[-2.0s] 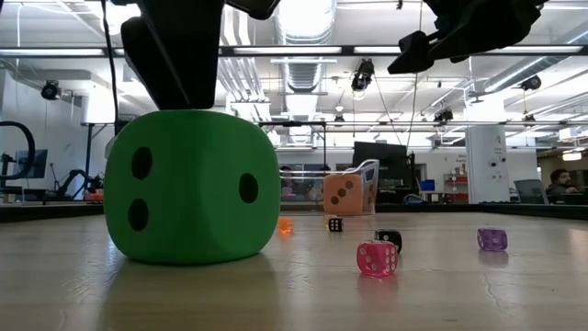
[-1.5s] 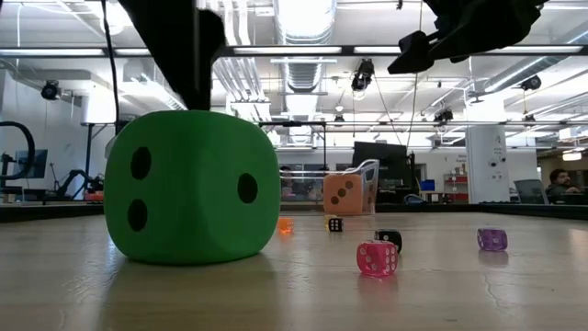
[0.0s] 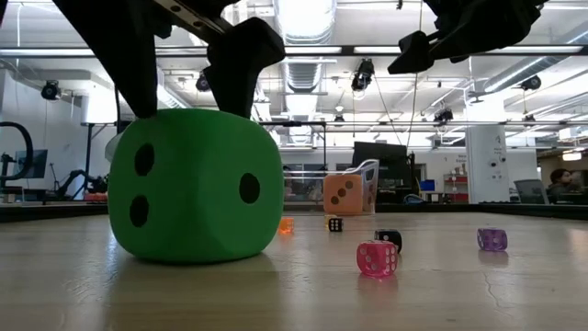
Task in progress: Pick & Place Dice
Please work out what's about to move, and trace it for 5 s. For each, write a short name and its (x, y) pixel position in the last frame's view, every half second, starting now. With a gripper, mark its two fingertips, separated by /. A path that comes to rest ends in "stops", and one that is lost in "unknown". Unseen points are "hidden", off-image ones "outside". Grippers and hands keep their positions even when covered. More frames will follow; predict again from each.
large green foam die: (196, 186) (189, 187) (191, 187) (192, 187) (193, 185) (197, 179) (198, 176) (206, 156) (220, 130) (257, 92) (287, 100)
robot's left gripper: (238, 136)/(146, 114) (242, 130)/(145, 108) (243, 147)/(146, 135) (251, 170)/(153, 166) (253, 171)/(160, 166) (246, 175)/(155, 153) (248, 175)/(161, 149) (258, 173)/(169, 141) (262, 124)/(196, 98) (276, 84)/(264, 75) (291, 90)/(290, 90)

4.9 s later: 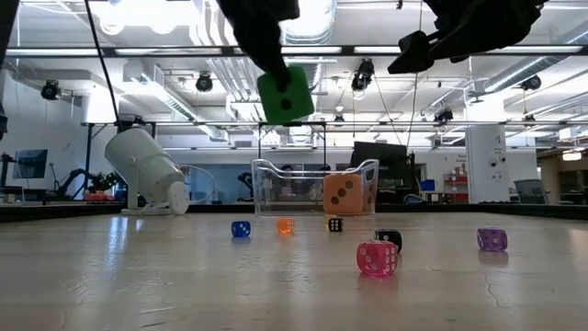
large green foam die: (286, 96) (293, 119) (299, 138) (296, 162) (296, 180) (298, 184) stops
robot's left gripper: (289, 87)/(288, 86) (294, 107)/(295, 112) (301, 127)/(301, 133) (299, 151)/(299, 159) (298, 170)/(299, 178) (301, 170)/(301, 180) stops

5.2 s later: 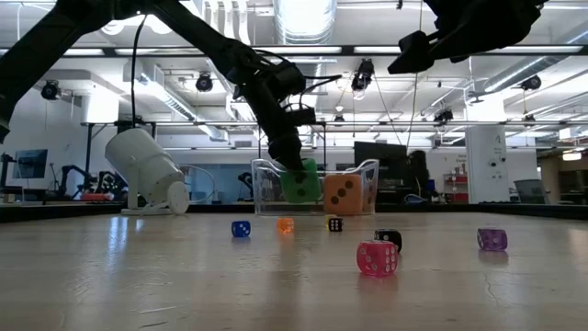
robot's left gripper: (302, 167)/(304, 177) (303, 166)/(305, 176) (303, 166)/(305, 176) (303, 166)/(305, 176) (303, 166)/(305, 176) (303, 166)/(305, 176) (303, 166)/(306, 176) (303, 166)/(306, 176) (306, 167)/(309, 175) (306, 167)/(309, 175) (313, 163)/(316, 170)
robot's right gripper: (429, 56)/(390, 71) (413, 55)/(379, 65) (366, 93)/(360, 103) (364, 99)/(361, 110) (364, 102)/(360, 112) (360, 101)/(358, 108) (346, 125)/(346, 126) (322, 148)/(322, 148) (308, 158)/(308, 158) (309, 162)/(309, 162) (303, 154)/(303, 154)

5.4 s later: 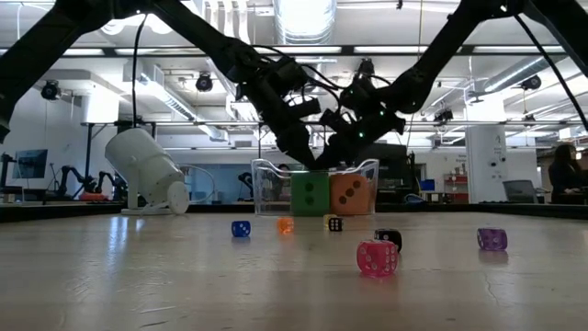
robot's left gripper: (314, 162)/(317, 169) (310, 154)/(312, 161) (293, 143)/(292, 147) (274, 128)/(267, 132) (243, 90)/(238, 84) (181, 74)/(157, 60) (60, 98)/outside (8, 130)/outside outside outside outside
robot's right gripper: (306, 171)/(306, 171) (312, 155)/(312, 155) (336, 129)/(336, 129) (374, 102)/(374, 102) (383, 94)/(383, 94) stops

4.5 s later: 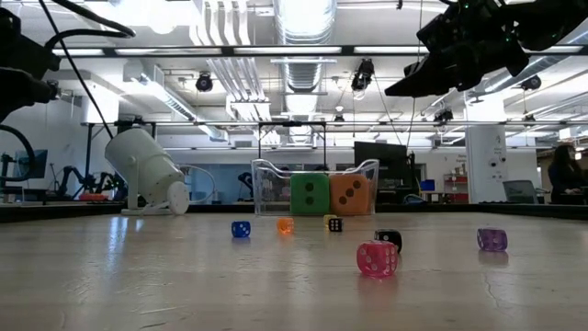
robot's left gripper: outside outside outside (0, 149)/outside outside outside outside outside outside outside outside

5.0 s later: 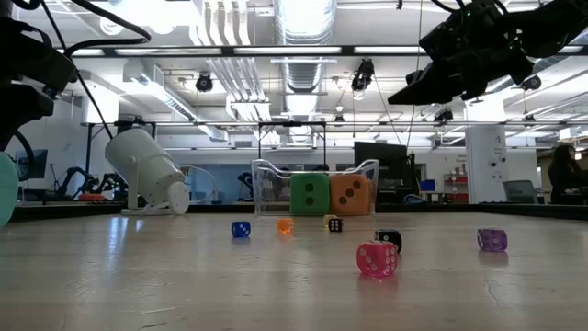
large teal foam die: (2, 188) (2, 188) (3, 188) (4, 188) (4, 186) (21, 168) (103, 118) (213, 79) (261, 86) (303, 100) (324, 115)
robot's left gripper: outside outside outside outside outside (17, 162)/outside (139, 112)/(116, 85) (213, 73)/(209, 54) (260, 81)/(265, 73) (300, 88)/(306, 85) (318, 109)/(324, 111)
robot's right gripper: (388, 101)/(388, 101) (387, 99)/(387, 99) (387, 98)/(387, 98) (386, 96)/(386, 96) (385, 95)/(385, 95) (385, 94)/(385, 94) (385, 94)/(385, 94) (385, 94)/(385, 94) (386, 90)/(386, 90) stops

